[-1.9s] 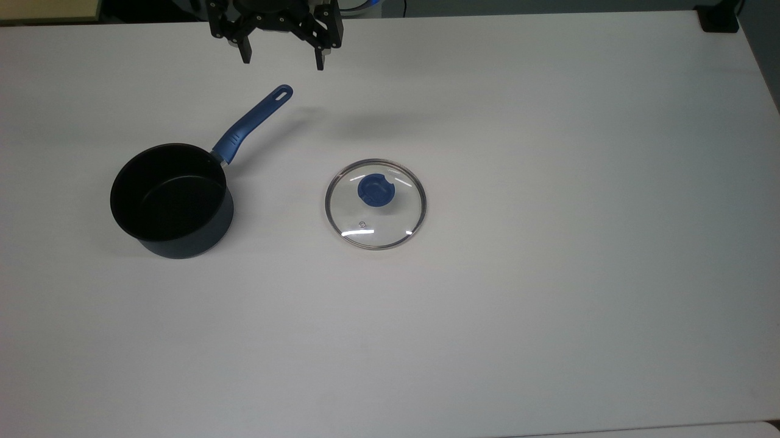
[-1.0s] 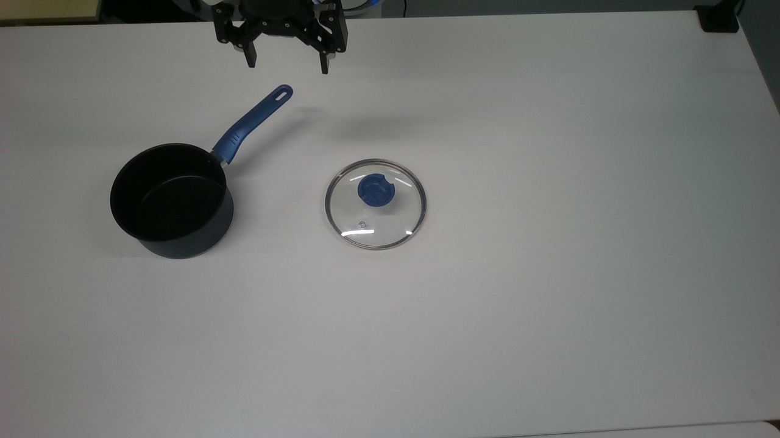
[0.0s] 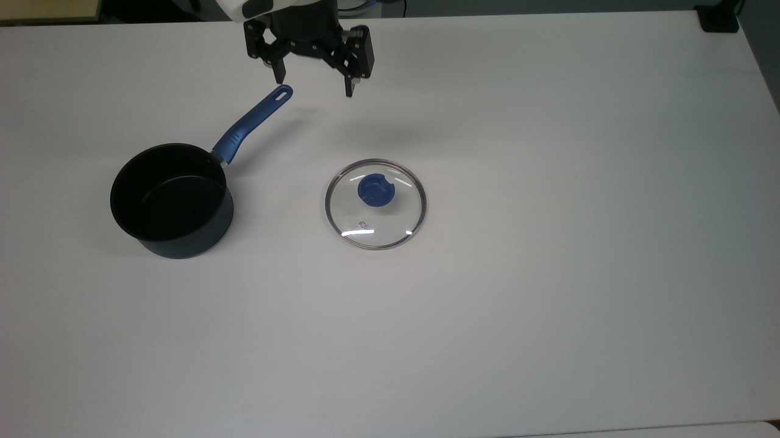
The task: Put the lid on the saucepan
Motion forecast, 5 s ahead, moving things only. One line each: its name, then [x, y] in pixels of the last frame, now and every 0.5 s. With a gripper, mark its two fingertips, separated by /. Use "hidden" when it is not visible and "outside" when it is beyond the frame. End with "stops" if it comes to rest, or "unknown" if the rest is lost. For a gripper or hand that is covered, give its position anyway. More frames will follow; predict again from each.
glass lid with blue knob: [375, 202] [375, 202] [375, 202] [375, 202] [375, 202] [376, 202] [378, 205] [382, 208] [380, 203] [376, 190] [354, 172]
gripper: [285, 82]/[348, 93] [324, 139]/[376, 162] [358, 168]/[402, 194] [359, 171]/[403, 198] [362, 176]/[405, 202] [364, 187]/[403, 211] [368, 191]/[398, 210] [368, 195]/[396, 212] [366, 193]/[395, 209] [360, 174]/[390, 190] [337, 154]/[369, 172]

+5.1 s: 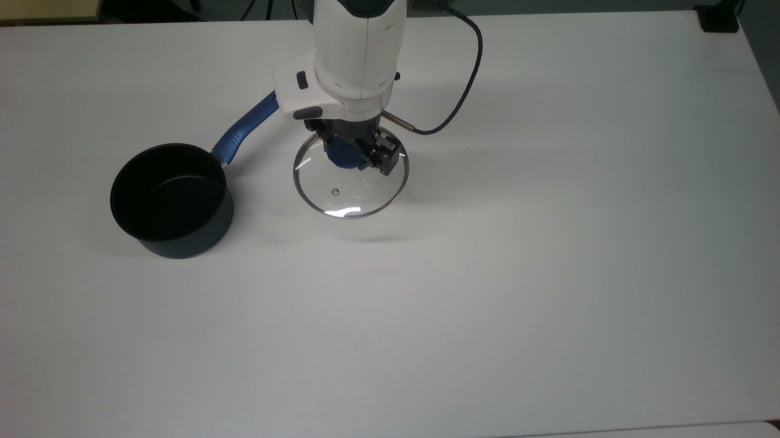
glass lid with blue knob: [351, 169] [327, 165] [273, 161] [234, 161] [196, 164] [173, 168] [167, 175] [165, 182] [165, 185] stops
gripper: [333, 151]/[365, 170] [310, 145]/[341, 166] [253, 140]/[282, 164] [217, 135]/[245, 160] [182, 140]/[208, 166] [162, 149]/[186, 175] [156, 151]/[180, 178] [154, 161]/[177, 186] [155, 169]/[177, 194] stops

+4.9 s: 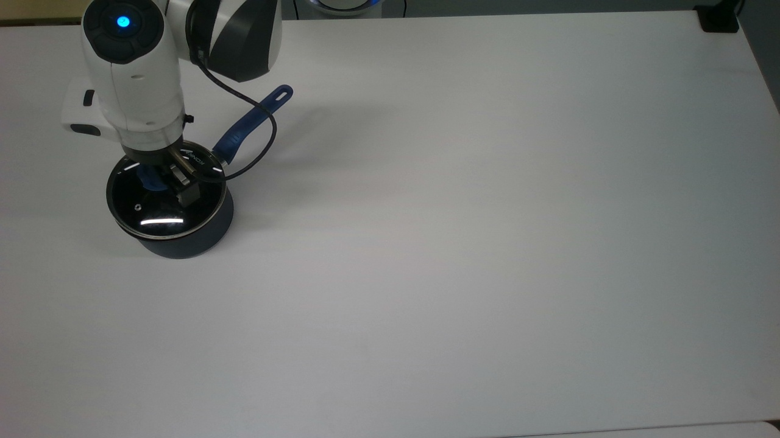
glass lid with blue knob: [166, 189] [165, 187] [161, 192] [160, 192] [158, 192] [158, 192] [158, 192] [158, 192] [163, 193] [169, 199] [173, 203]
gripper: [155, 171]/[177, 196] [155, 172]/[177, 196] [151, 177]/[173, 202] [148, 176]/[172, 202] [141, 167]/[178, 208] [142, 168]/[179, 208] [145, 169]/[182, 209] [151, 171]/[187, 211] [154, 172]/[191, 212] [160, 176]/[198, 214] [164, 177]/[203, 214]

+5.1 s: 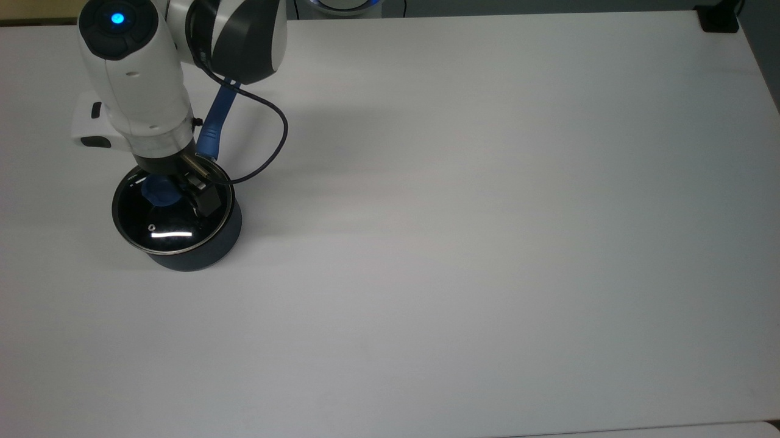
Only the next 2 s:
gripper: [164, 178]/[204, 214] [162, 177]/[202, 212] [155, 171]/[198, 204] [190, 128]/[247, 149] [233, 52]/[300, 59]

